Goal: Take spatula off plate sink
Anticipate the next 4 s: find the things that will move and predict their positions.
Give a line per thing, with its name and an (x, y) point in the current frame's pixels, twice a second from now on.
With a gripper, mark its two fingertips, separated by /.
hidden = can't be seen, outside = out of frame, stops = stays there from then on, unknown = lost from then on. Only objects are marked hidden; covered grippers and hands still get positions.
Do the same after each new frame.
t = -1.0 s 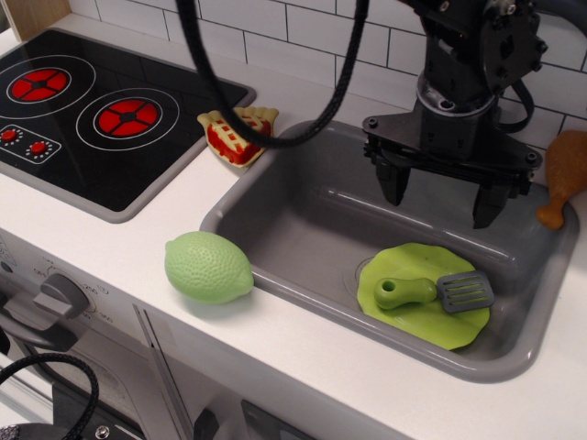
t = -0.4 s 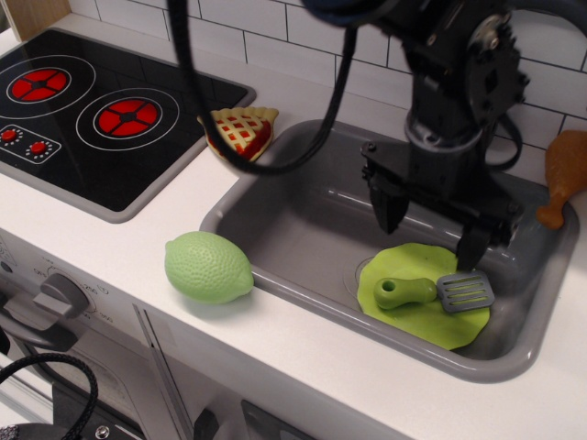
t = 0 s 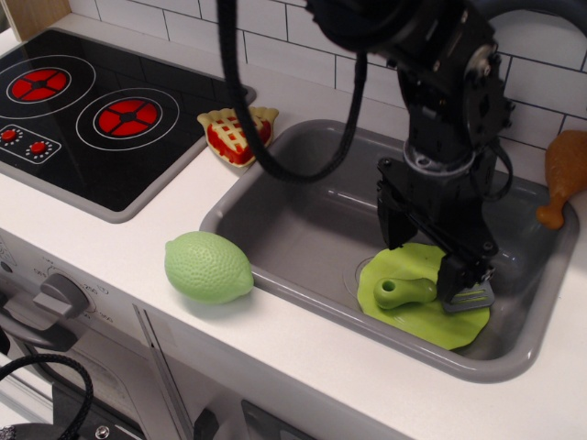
green-handled gray spatula: (434, 292) (434, 292) (431, 286) (423, 270) (404, 250) (382, 229) (370, 219) (373, 226) (373, 229)
black robot gripper: (393, 248)/(446, 299) (386, 266)/(433, 321) (386, 277)/(424, 326) (396, 278)/(422, 308) (379, 264)/(405, 287) (355, 247)/(383, 265) (339, 233)/(365, 251) (337, 220)/(358, 246) (332, 193)/(374, 232)

